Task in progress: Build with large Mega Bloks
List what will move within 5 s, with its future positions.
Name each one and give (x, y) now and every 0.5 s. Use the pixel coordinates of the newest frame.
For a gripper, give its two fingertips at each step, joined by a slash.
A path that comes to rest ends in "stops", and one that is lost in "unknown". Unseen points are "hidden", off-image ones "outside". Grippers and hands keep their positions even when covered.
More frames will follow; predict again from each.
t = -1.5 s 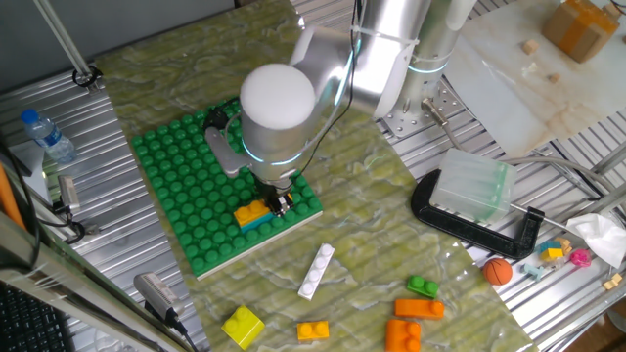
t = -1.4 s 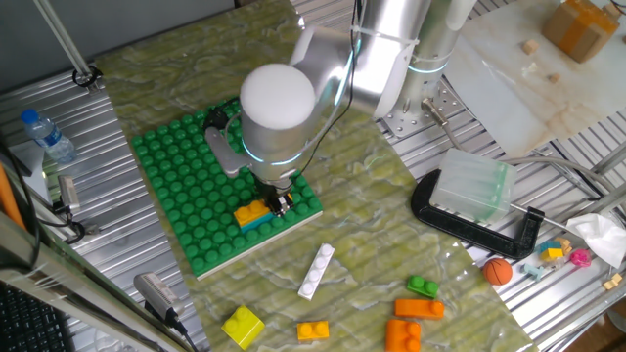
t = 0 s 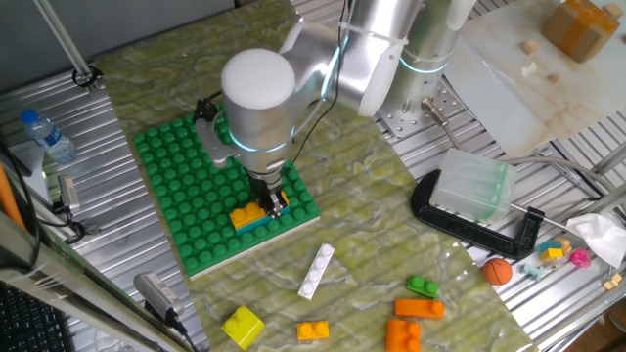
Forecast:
gripper: (268, 211)/(263, 201) (268, 212)/(262, 202) (268, 212)/(262, 202) (267, 213)/(261, 202) (267, 213)/(261, 203) (267, 211)/(259, 199) (268, 210)/(259, 196) (265, 208)/(255, 194) (256, 213)/(251, 203) (250, 209)/(250, 209) (248, 211)/(248, 211)

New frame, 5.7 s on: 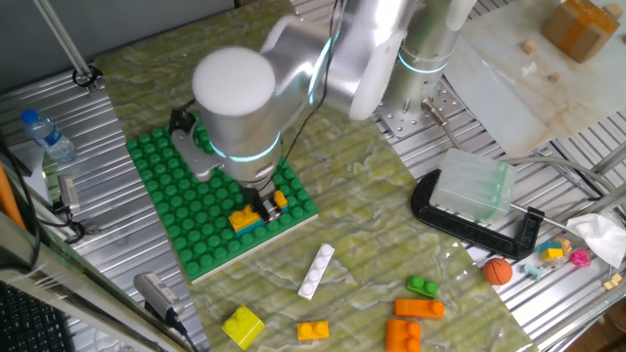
gripper: (261, 212)/(261, 212) (270, 230)/(270, 230) (285, 254)/(285, 254) (301, 263)/(297, 259) (318, 264)/(303, 256) (324, 266)/(306, 258) (326, 268)/(303, 255) (333, 269)/(308, 258) (340, 272)/(316, 261) (336, 271)/(312, 260) (334, 272)/(311, 262)

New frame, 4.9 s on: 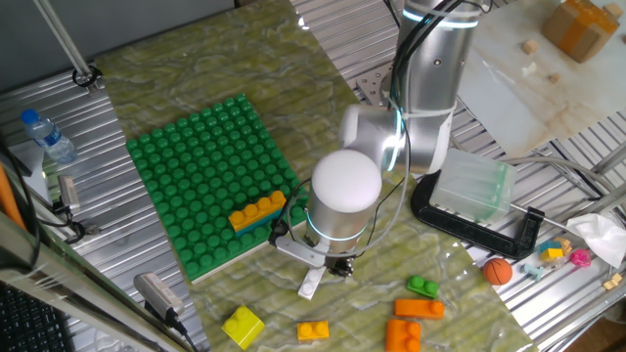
long white block: (316, 272) (318, 273) (318, 273) (320, 268) (318, 263) (318, 247) (317, 232) (317, 218) (296, 217) (273, 213) (254, 207)
gripper: (334, 272)/(311, 261) (330, 273)/(312, 265) (328, 274)/(313, 267) (327, 266)/(317, 261) (326, 260)/(315, 255) (327, 235)/(317, 228) (323, 217)/(314, 208) (323, 217)/(314, 208) (318, 215)/(310, 205) (275, 209)/(268, 199) (258, 207)/(251, 197)

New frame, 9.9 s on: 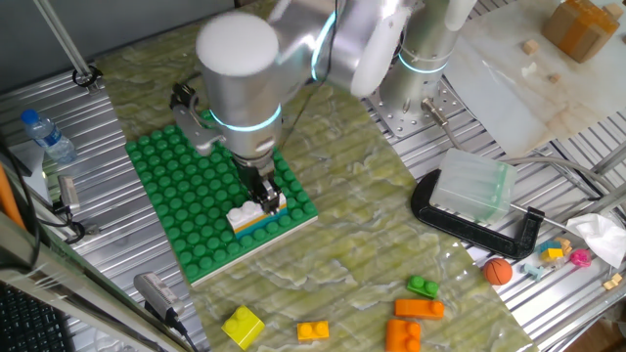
gripper: (266, 211)/(251, 191) (259, 202)/(252, 193) (253, 200)/(253, 200) (251, 202)/(251, 202) (249, 205)/(249, 205) (249, 203)/(249, 203) (254, 202)/(254, 202) (263, 192)/(263, 192) (269, 196)/(269, 196) stops

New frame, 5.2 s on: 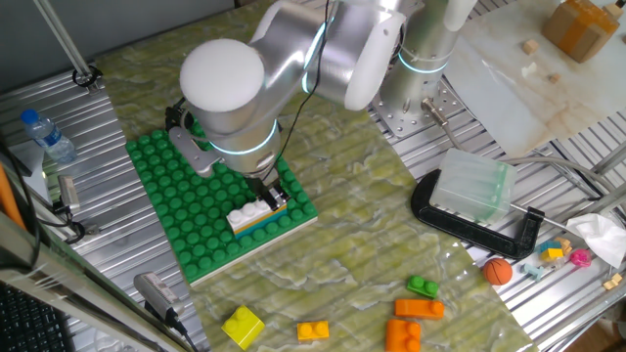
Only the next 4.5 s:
gripper: (269, 198)/(269, 198) (262, 216)/(262, 216) (271, 250)/(271, 250) (275, 273)/(275, 273) (274, 273)/(274, 273) (281, 285)/(281, 285) (296, 307)/(296, 307) (297, 308)/(297, 308) (296, 305)/(296, 305) (314, 341)/(314, 341)

